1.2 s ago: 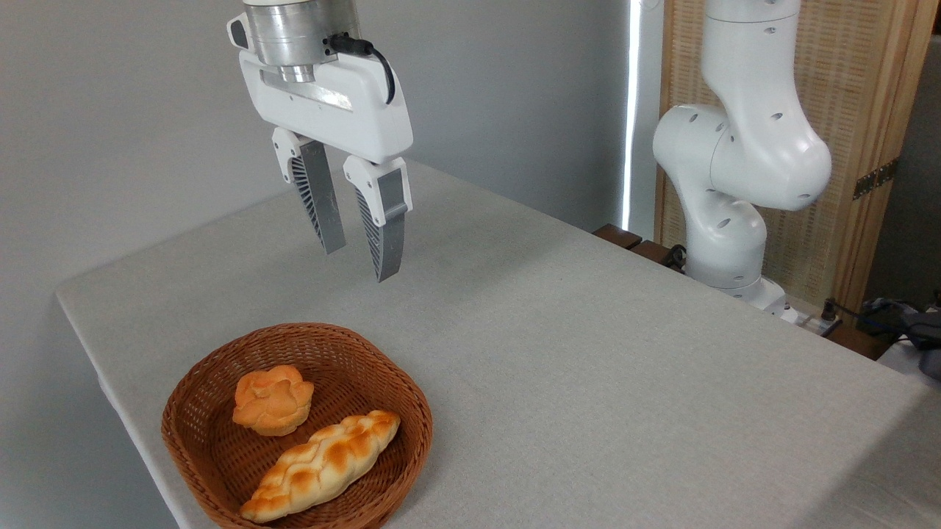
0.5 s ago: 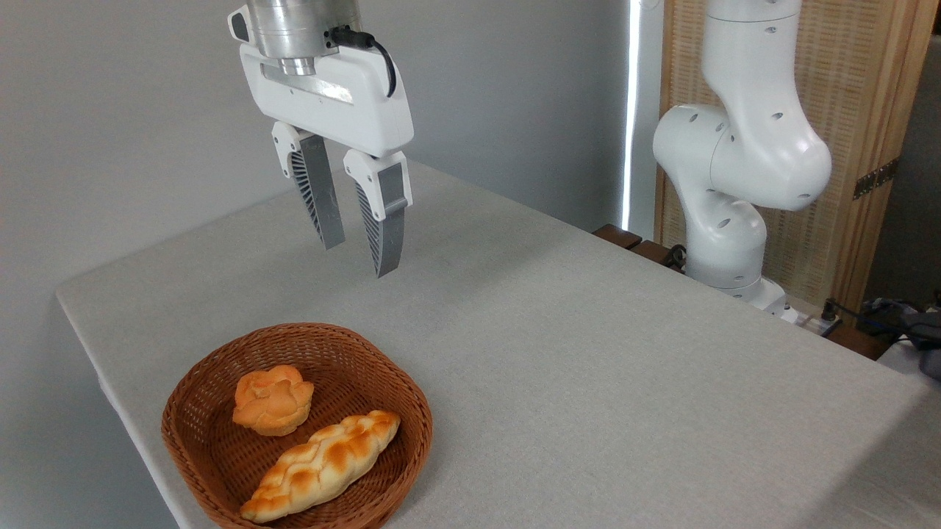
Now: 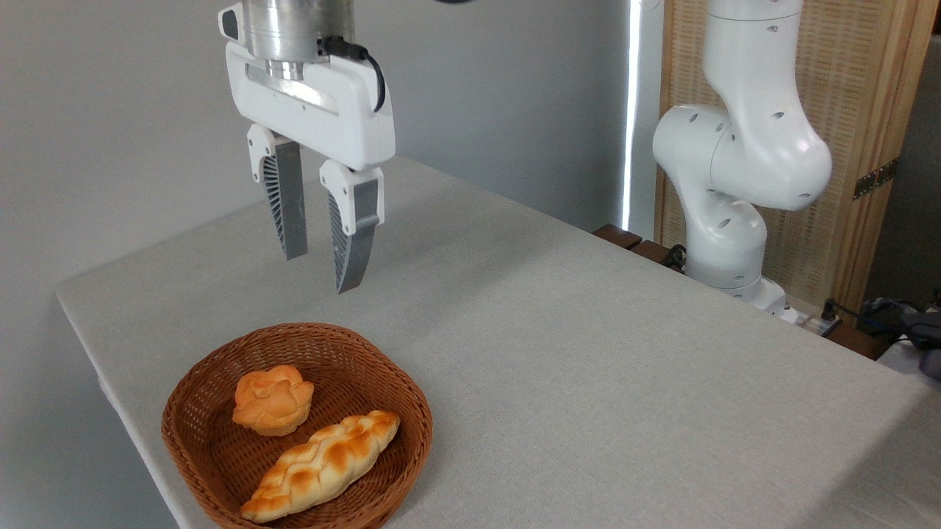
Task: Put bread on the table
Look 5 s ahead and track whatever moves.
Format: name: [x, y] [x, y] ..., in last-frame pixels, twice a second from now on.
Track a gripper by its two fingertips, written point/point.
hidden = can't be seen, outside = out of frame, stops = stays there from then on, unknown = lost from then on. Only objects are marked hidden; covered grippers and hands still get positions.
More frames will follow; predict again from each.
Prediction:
round orange bread roll: [273, 400] [273, 400] [273, 400] [273, 400] [273, 402] [272, 403] [269, 401] [286, 347] [351, 268] [403, 269] [406, 295]
white two-finger gripper: [297, 257]/[348, 291] [290, 292]/[327, 330] [282, 327]/[305, 368] [275, 361]/[284, 407] [273, 374]/[278, 422] [274, 385]/[276, 422] [272, 391]/[273, 415] [285, 336]/[292, 360] [346, 256]/[361, 279] [398, 258]/[414, 280] [400, 285]/[416, 307]

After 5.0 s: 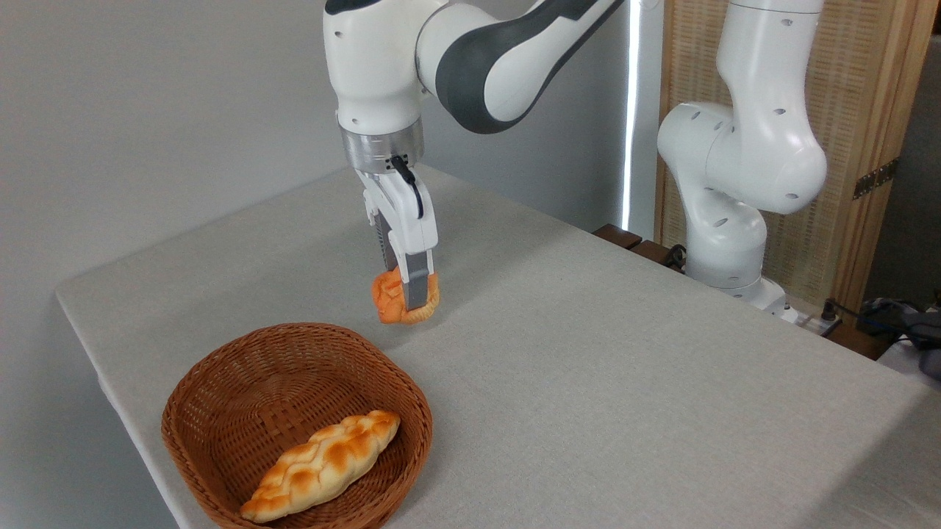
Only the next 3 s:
round orange bread roll: [406, 295] [411, 303] [416, 312] stops
white two-finger gripper: [400, 285]/[416, 307] [395, 282]/[415, 313] [390, 279]/[413, 319] [322, 225]/[356, 263] [306, 234]/[350, 266] [308, 231]/[353, 262] [311, 228]/[356, 259]

